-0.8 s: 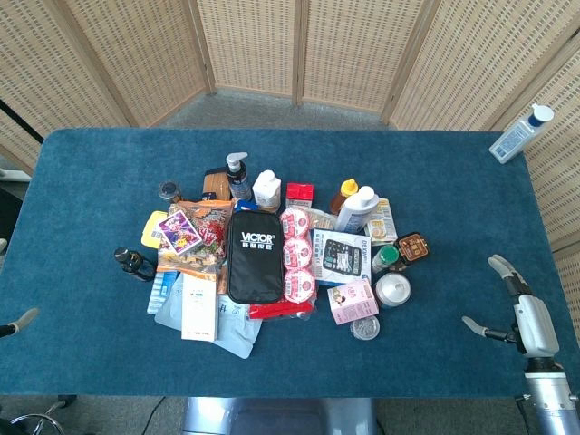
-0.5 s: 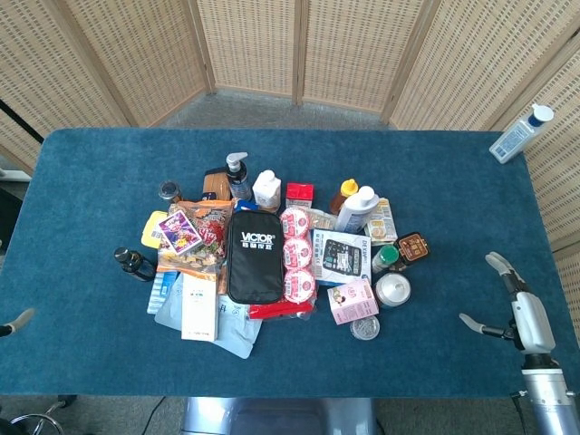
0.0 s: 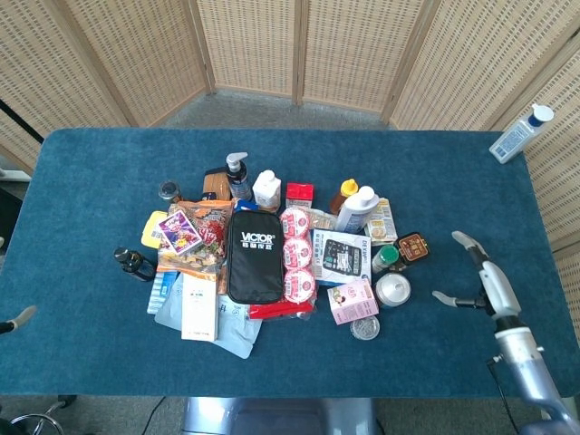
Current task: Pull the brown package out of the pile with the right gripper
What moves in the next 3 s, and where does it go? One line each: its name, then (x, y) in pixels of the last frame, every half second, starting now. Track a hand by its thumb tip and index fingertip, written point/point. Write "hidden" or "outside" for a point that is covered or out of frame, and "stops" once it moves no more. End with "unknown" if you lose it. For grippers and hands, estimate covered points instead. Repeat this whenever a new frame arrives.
brown square-lidded package: (408, 252) (408, 252) (408, 252) (408, 254) (413, 251) (427, 234) (439, 216)
right robot hand: (433, 293)/(453, 233) (419, 271)/(439, 217) (400, 273)/(418, 217) (397, 271)/(411, 229) (400, 265)/(411, 232) (412, 248)/(426, 212) (423, 232)/(438, 192)

